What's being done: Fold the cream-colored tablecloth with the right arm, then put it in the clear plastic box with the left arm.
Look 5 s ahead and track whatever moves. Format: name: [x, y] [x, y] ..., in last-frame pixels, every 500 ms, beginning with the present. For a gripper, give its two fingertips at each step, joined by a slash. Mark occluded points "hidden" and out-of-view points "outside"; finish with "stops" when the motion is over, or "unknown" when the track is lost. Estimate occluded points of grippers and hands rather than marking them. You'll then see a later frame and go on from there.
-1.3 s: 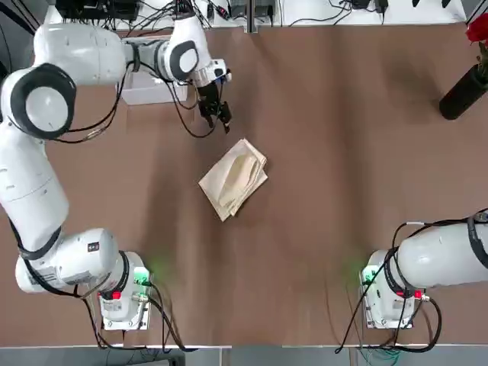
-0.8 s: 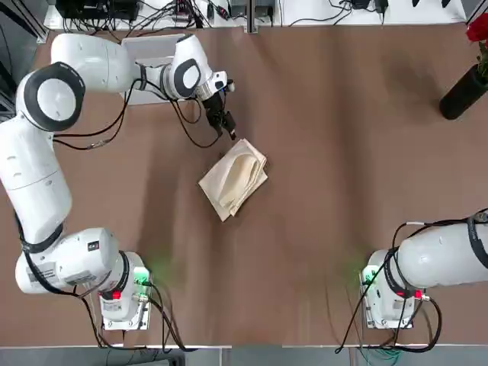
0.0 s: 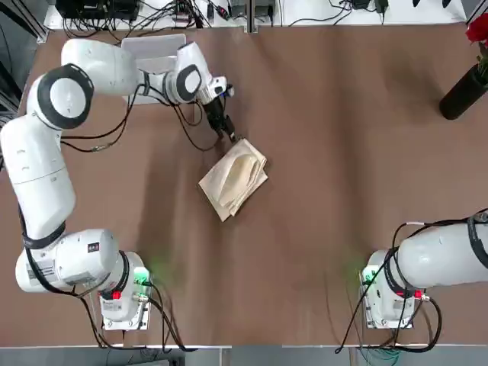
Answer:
cream-colored tablecloth: [233, 178] [233, 178] [234, 180] [237, 188] [228, 186] [210, 151] [187, 115] [160, 84] [145, 66] [143, 59] [142, 66]
left gripper: [222, 139]/[234, 143] [230, 148]/[242, 152] [233, 156]/[243, 161] [237, 163]/[240, 166] [230, 162]/[233, 164] [215, 128]/[216, 130] [193, 93]/[195, 95] [167, 65]/[168, 67] [153, 49]/[155, 50] [151, 44]/[153, 45] [150, 50]/[151, 51]

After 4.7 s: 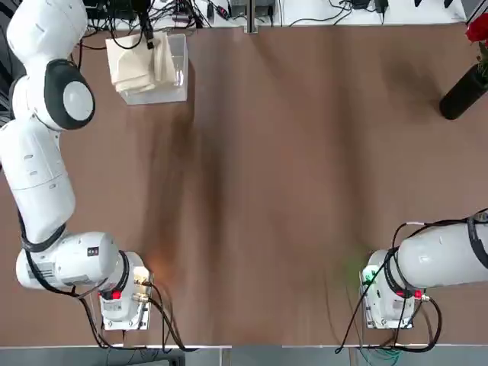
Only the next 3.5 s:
cream-colored tablecloth: [142, 63] [143, 69] [148, 71] [153, 72] stops
left gripper: [149, 48]/[151, 49] [150, 52]/[152, 53] [155, 51]/[157, 52] [155, 43]/[158, 45] [152, 32]/[157, 36] outside outside outside

